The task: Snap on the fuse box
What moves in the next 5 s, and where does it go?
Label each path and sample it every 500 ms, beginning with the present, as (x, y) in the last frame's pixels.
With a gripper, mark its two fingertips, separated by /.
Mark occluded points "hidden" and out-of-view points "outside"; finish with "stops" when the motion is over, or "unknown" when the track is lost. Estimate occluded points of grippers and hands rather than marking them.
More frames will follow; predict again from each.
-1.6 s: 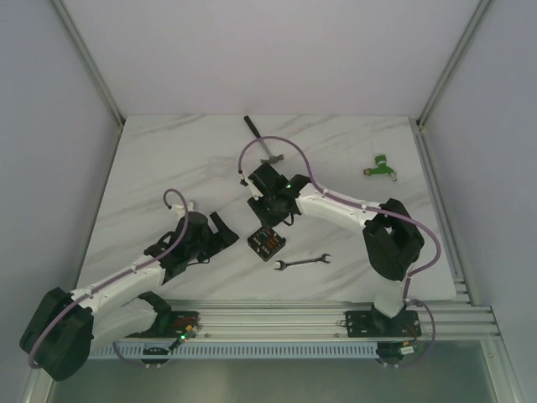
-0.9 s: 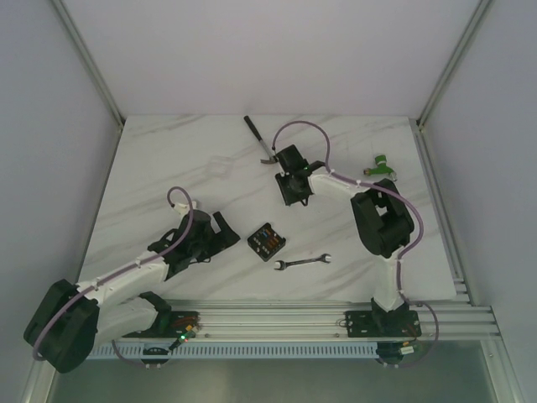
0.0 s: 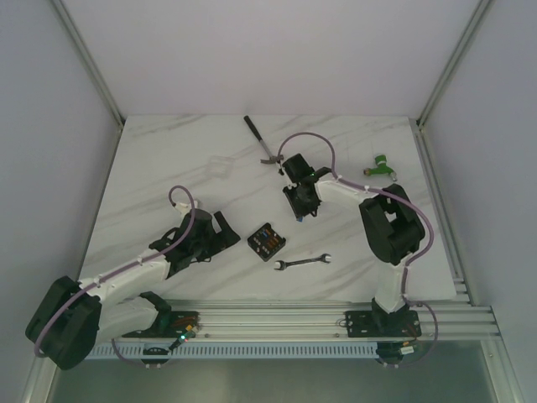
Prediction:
small blue fuse: (300, 219) (300, 219) (300, 219) (300, 219) (300, 219) (300, 219) (300, 219) (293, 213) (280, 211) (270, 214) (268, 216)
left gripper: (218, 212)/(240, 238) (218, 212)/(240, 238) (218, 212)/(240, 238) (218, 212)/(240, 238) (218, 212)/(240, 237) (217, 212)/(240, 237) (217, 212)/(240, 237) (225, 209)/(250, 232) (246, 213)/(264, 226) (264, 218)/(272, 222) (267, 216)/(271, 220)
right gripper: (297, 218)/(302, 217) (297, 217)/(303, 215) (297, 216)/(304, 214) (295, 216)/(305, 213) (294, 218)/(305, 216) (294, 219)/(303, 218) (295, 219)/(302, 217) (290, 212)/(294, 212) (278, 208)/(282, 211) (268, 210)/(272, 214) (266, 212)/(270, 216)

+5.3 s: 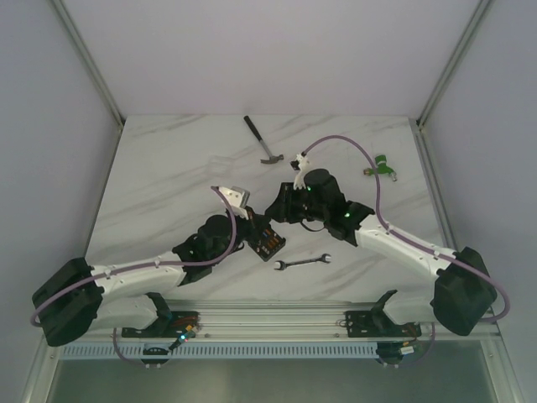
small blue fuse: (267, 217) (271, 220) (276, 229) (275, 229) (274, 229) (270, 230) (265, 235) (264, 236) hidden hidden hidden
left gripper: (266, 216)/(270, 220) (268, 220)/(270, 224) (273, 227)/(276, 233) (255, 220)/(266, 228) (237, 211)/(256, 224) (217, 205)/(239, 220) (207, 206)/(223, 222) (202, 209)/(217, 223) stops
right gripper: (265, 212)/(268, 217) (272, 217)/(274, 220) (278, 222)/(277, 229) (276, 223)/(276, 229) (274, 224)/(276, 229) (268, 227)/(272, 230) (262, 233)/(267, 234) (262, 236)/(267, 236) (261, 238)/(267, 238) (260, 240)/(265, 240) (259, 242)/(264, 242)

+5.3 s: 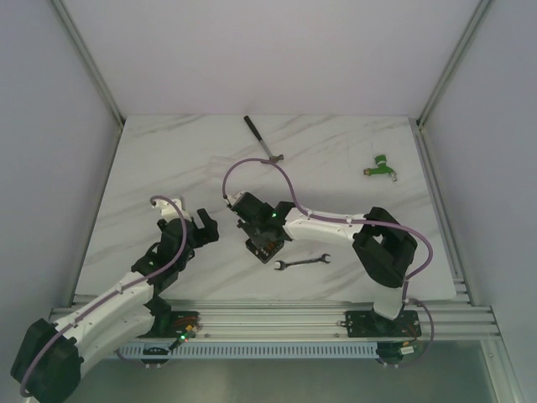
left gripper: (201, 209)/(216, 222) (201, 210)/(217, 223) (201, 210)/(217, 223) (201, 211)/(218, 223) (201, 211)/(218, 223) (202, 211)/(223, 225) (203, 212)/(226, 226) (210, 218)/(236, 236) (216, 220)/(243, 240) stops
right gripper: (259, 243)/(264, 243) (259, 243)/(264, 242) (257, 242)/(262, 241) (257, 239)/(262, 238) (256, 238)/(261, 237) (256, 238)/(261, 237) stops

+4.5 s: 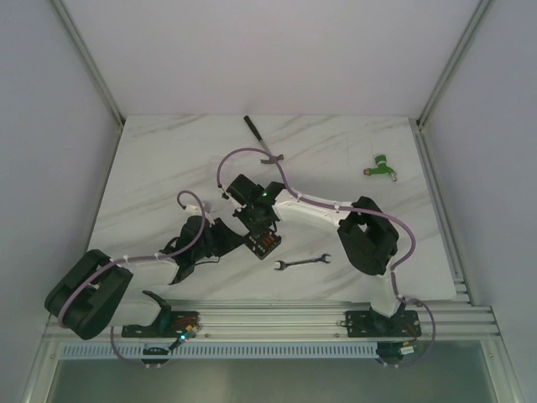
black fuse box: (262, 241) (263, 241) (263, 241) (263, 241) (263, 241) (263, 241) (269, 232) stops
clear plastic cover: (220, 166) (220, 166) (220, 166) (220, 166) (220, 166) (220, 166) (220, 166) hidden (220, 166) (221, 167) (234, 166)
small blue fuse: hidden hidden (258, 234) (258, 234) (258, 234) (258, 234) (264, 226) stops
left gripper: (218, 218)/(245, 238) (218, 217)/(245, 238) (218, 217)/(245, 237) (218, 217)/(245, 237) (218, 217)/(245, 237) (219, 217)/(246, 237) (226, 199)/(252, 222) (225, 150)/(240, 179) (211, 129)/(222, 158) (207, 137)/(223, 164) (226, 170)/(230, 174)
right gripper: (256, 234)/(261, 233) (255, 233)/(260, 233) (255, 233)/(260, 232) (256, 229)/(261, 228) (256, 231)/(261, 230) (256, 232)/(261, 231) (264, 222)/(269, 221) (276, 176)/(287, 207) (285, 187)/(296, 219) stops

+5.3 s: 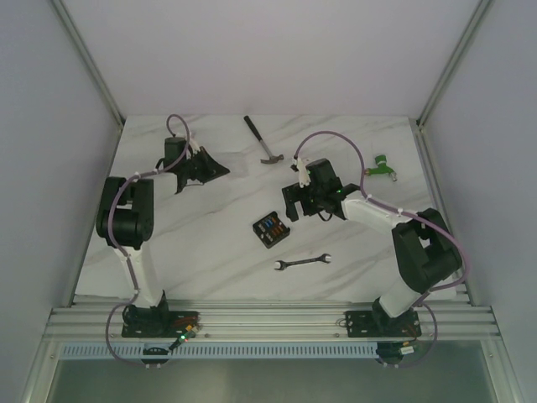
clear plastic cover: (235, 165) (234, 176) (237, 186) (253, 191) (261, 187) (267, 188) (281, 193) (293, 203) (292, 209) (283, 210) (272, 211)
small blue fuse: (266, 224) hidden hidden (266, 224) (266, 224) (266, 224) (266, 224) (266, 224) (262, 220) (263, 215) (267, 213)
left gripper: (227, 170)/(230, 172) (226, 180)/(229, 182) (230, 190)/(232, 193) (249, 198)/(251, 200) (259, 195)/(261, 197) (264, 198)/(267, 200) (245, 205)/(262, 216) (241, 215)/(256, 230) (248, 216)/(253, 227) (243, 200)/(250, 215) (236, 177)/(249, 201)
right gripper: (283, 189)/(293, 222) (272, 205)/(284, 236) (269, 213)/(276, 242) (287, 194)/(270, 217) (268, 199)/(272, 204) (272, 197)/(274, 201) (287, 200)/(288, 203) (298, 207)/(300, 210) (298, 211)/(300, 214) (291, 211)/(292, 215) (280, 214)/(281, 217)

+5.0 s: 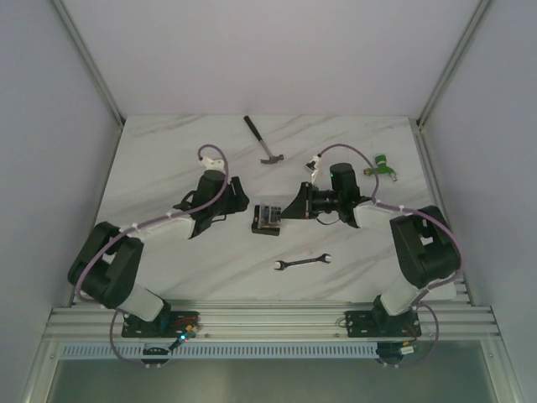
left gripper: (236, 177)/(249, 201) (237, 179)/(254, 204) (244, 184)/(260, 211) (250, 188)/(264, 216) (253, 187)/(266, 217) (254, 186)/(269, 216) (255, 188)/(269, 218) (254, 190)/(267, 220) (255, 193)/(266, 224) (257, 199)/(265, 231) (254, 200)/(261, 233)

